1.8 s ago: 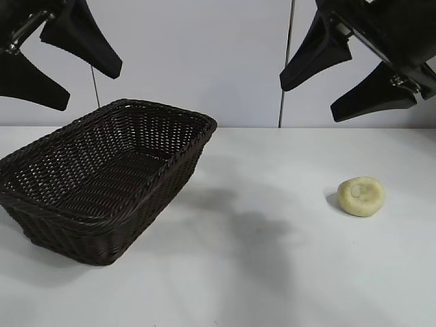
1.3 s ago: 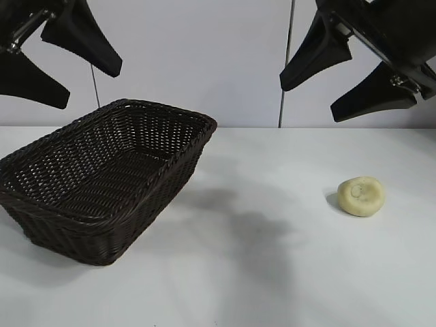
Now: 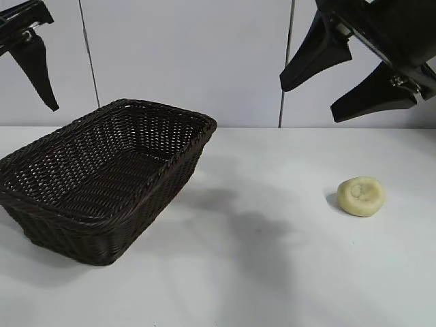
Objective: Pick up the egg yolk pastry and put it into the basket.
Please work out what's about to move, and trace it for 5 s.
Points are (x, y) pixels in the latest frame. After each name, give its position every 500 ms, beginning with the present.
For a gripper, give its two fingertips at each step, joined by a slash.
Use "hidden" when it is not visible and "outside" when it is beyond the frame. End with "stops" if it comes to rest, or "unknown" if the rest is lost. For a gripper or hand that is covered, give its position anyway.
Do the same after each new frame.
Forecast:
dark brown wicker basket: (106, 178) (106, 178) (106, 178) (106, 178) (118, 178) (126, 178) (147, 161) (165, 143) (177, 190) (180, 200) (177, 204)
left gripper: (56, 110)/(0, 121) (52, 124)/(0, 139) (66, 168)/(7, 208) (75, 196)/(22, 237) (67, 204)/(42, 234) (56, 203)/(45, 228) (60, 180)/(46, 190) (71, 148)/(45, 158) (88, 182)/(63, 181) (92, 195)/(68, 192) (108, 175)/(53, 181)

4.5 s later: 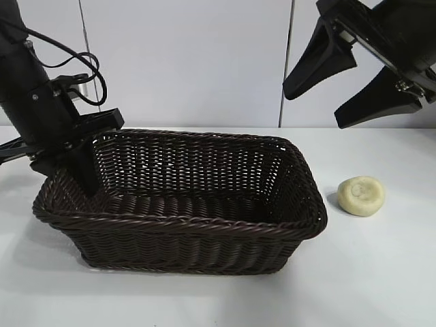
left gripper: (93, 196)/(68, 192) (107, 172)/(52, 178) (66, 117)/(22, 122) (14, 121)/(0, 124) outside outside outside outside outside outside outside
right gripper: (287, 98)/(339, 127) (287, 98)/(339, 127) (287, 99)/(339, 127) (287, 99)/(339, 128) (287, 99)/(339, 128) (287, 99)/(339, 128) (287, 99)/(339, 128) (288, 100)/(341, 129) (290, 100)/(345, 130) (320, 106)/(376, 130) (355, 127)/(412, 143)

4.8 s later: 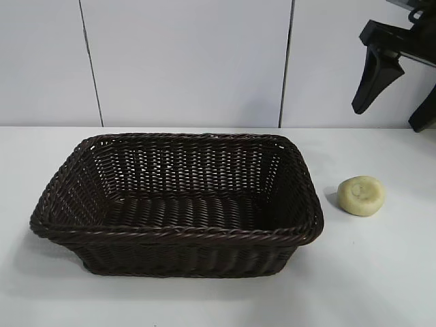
pale yellow egg yolk pastry: (361, 196) (361, 196) (361, 196) (366, 173) (368, 129) (337, 110) (270, 123) (203, 135) (179, 186) (183, 206) (184, 206)
right gripper: (357, 113)/(415, 131) (352, 155)/(407, 169) (352, 190)/(395, 196) (365, 174)/(382, 169) (366, 128)/(383, 123) (335, 109)/(353, 103) (268, 123)/(285, 116) (202, 136)/(218, 129) (176, 187)/(194, 180) (165, 197)/(202, 195) (154, 171)/(209, 173)

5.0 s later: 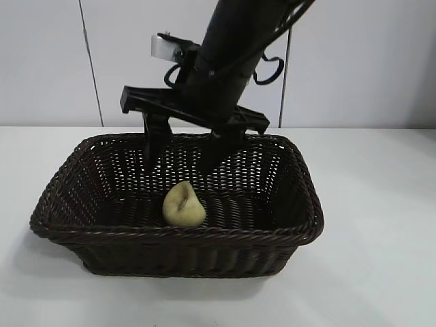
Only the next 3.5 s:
right gripper: (149, 173)/(204, 175) (220, 147)/(273, 147) (292, 121)/(343, 118) (352, 107)/(393, 103) (397, 109)/(421, 106) (422, 110)/(435, 107) outside outside

